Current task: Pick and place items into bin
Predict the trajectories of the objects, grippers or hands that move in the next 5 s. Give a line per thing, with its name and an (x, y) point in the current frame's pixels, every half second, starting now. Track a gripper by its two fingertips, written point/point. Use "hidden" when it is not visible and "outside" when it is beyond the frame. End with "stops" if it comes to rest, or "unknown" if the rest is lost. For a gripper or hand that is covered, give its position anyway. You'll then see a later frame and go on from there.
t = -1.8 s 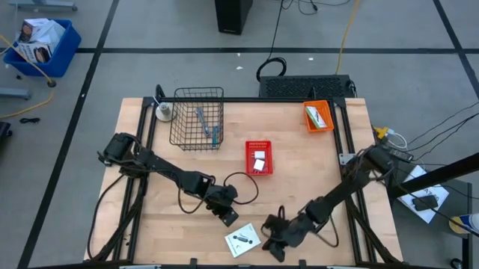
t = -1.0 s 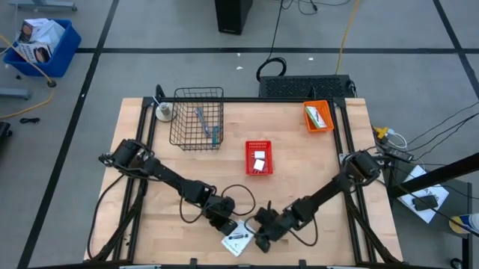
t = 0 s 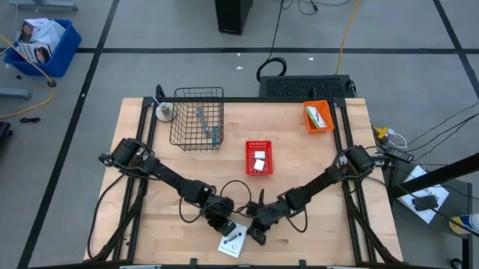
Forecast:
flat white product box: (234, 240) (237, 242) (239, 244) (238, 244) (242, 230) (247, 217) (250, 208) (250, 207) (250, 207) (247, 211) (245, 212)
robot's left gripper: (227, 230)/(228, 231) (232, 225)/(233, 226) (235, 228)/(236, 229) (236, 236)/(237, 237) (237, 231)/(238, 232) (248, 219)/(248, 220) (237, 214)/(238, 215) (236, 206)/(236, 207) (237, 206)/(237, 206) (236, 212)/(237, 212) (238, 212)/(238, 212)
robot's right gripper: (244, 231)/(244, 231) (237, 225)/(237, 225) (246, 241)/(246, 241) (252, 232)/(252, 232) (256, 216)/(256, 216) (262, 196)/(262, 196) (265, 200)/(265, 200) (265, 210)/(265, 210) (261, 214)/(261, 214) (254, 212)/(254, 212) (248, 215)/(248, 215)

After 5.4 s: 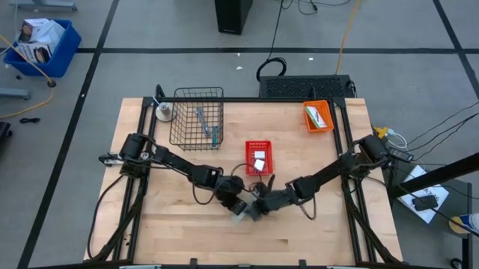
flat white product box: (245, 210) (247, 212) (250, 213) (255, 218) (257, 221) (254, 221) (250, 221) (242, 223) stops
robot's left gripper: (239, 212)/(239, 212) (242, 213)/(242, 213) (242, 214)/(242, 215) (246, 215)/(246, 215) (248, 212)/(248, 212) (248, 211)/(248, 211) (244, 211)/(244, 211) (243, 212)/(243, 212) (238, 214)/(238, 214) (228, 216)/(228, 216) (231, 219)/(232, 219)
robot's right gripper: (245, 209)/(245, 209) (245, 207)/(245, 207) (246, 212)/(246, 212) (252, 221)/(252, 221) (272, 223)/(272, 223) (268, 220)/(268, 220) (262, 214)/(262, 214) (246, 208)/(246, 208) (258, 220)/(258, 220) (261, 216)/(261, 216) (252, 220)/(252, 220)

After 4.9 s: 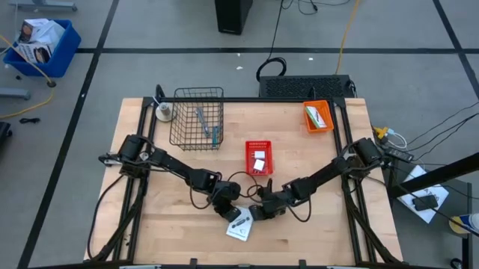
flat white product box: (240, 223) (240, 220) (243, 226) (248, 233) stops
robot's left gripper: (232, 219)/(232, 219) (231, 219)/(232, 219) (233, 218)/(234, 218) (242, 217)/(242, 217) (243, 218)/(243, 218) (243, 218)/(243, 219) (244, 217)/(244, 218) (245, 216)/(245, 216) (243, 219)/(243, 219) (238, 224)/(238, 224) (239, 227)/(239, 227)
robot's right gripper: (254, 219)/(254, 219) (249, 213)/(249, 213) (244, 214)/(244, 214) (248, 215)/(248, 215) (265, 231)/(265, 231) (263, 210)/(263, 210) (263, 222)/(263, 222) (270, 235)/(270, 235) (269, 231)/(269, 231) (262, 223)/(262, 223) (257, 220)/(257, 220)

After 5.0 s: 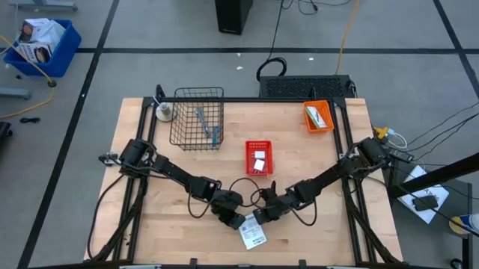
flat white product box: (251, 232) (240, 224) (236, 220) (243, 230) (247, 240) (247, 240) (248, 231) (252, 215) (254, 211) stops
robot's left gripper: (239, 227)/(239, 227) (243, 216)/(243, 216) (243, 219)/(243, 219) (243, 220)/(243, 220) (242, 222)/(242, 222) (244, 221)/(244, 221) (243, 222)/(244, 222) (244, 220)/(245, 220) (247, 207)/(247, 207) (236, 202)/(236, 203) (239, 209)/(239, 209)
robot's right gripper: (257, 220)/(257, 220) (251, 225)/(251, 225) (247, 216)/(247, 216) (249, 217)/(249, 217) (254, 237)/(254, 237) (259, 236)/(259, 236) (260, 224)/(260, 224) (264, 206)/(264, 206) (266, 213)/(266, 213) (265, 221)/(265, 221) (262, 216)/(262, 216)

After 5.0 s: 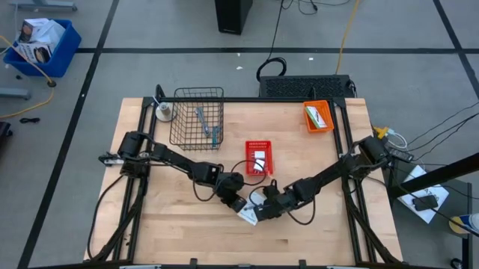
robot's left gripper: (239, 209)/(239, 209) (237, 214)/(237, 214) (237, 213)/(237, 213) (236, 213)/(236, 214) (239, 215)/(239, 215) (241, 216)/(241, 216) (240, 216)/(241, 216) (241, 215)/(242, 216) (242, 216)/(243, 216) (241, 216)/(241, 217) (232, 192)/(232, 193)
robot's right gripper: (262, 216)/(262, 216) (258, 215)/(258, 215) (254, 218)/(254, 218) (252, 217)/(252, 217) (246, 211)/(246, 211) (247, 213)/(247, 213) (248, 216)/(248, 216) (249, 219)/(249, 219) (254, 217)/(254, 217) (254, 220)/(256, 219) (253, 224)/(256, 223)

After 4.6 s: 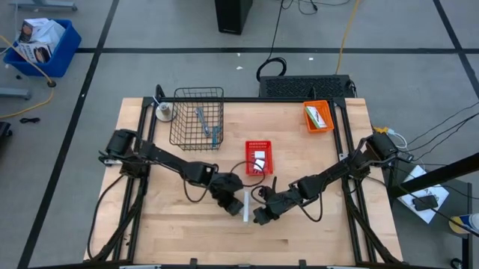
flat white product box: (246, 206) (246, 206) (246, 206) (244, 206) (236, 208) (236, 208) (236, 208) (238, 210) (237, 213) stops
robot's left gripper: (239, 214)/(240, 215) (231, 186)/(232, 187) (226, 173)/(227, 174) (211, 157)/(211, 159) (193, 157)/(192, 158) (195, 171)/(195, 172) (213, 192)/(213, 192) (224, 205)/(224, 206) (226, 213)/(226, 213) (226, 213)/(226, 213) (230, 213)/(230, 213)
robot's right gripper: (254, 221)/(257, 220) (253, 224)/(256, 223) (253, 218)/(256, 216) (255, 202)/(257, 201) (257, 191)/(260, 191) (258, 199)/(261, 197) (256, 202)/(256, 202) (254, 208)/(254, 208) (246, 212)/(246, 212) (239, 211)/(239, 211) (239, 208)/(239, 208)

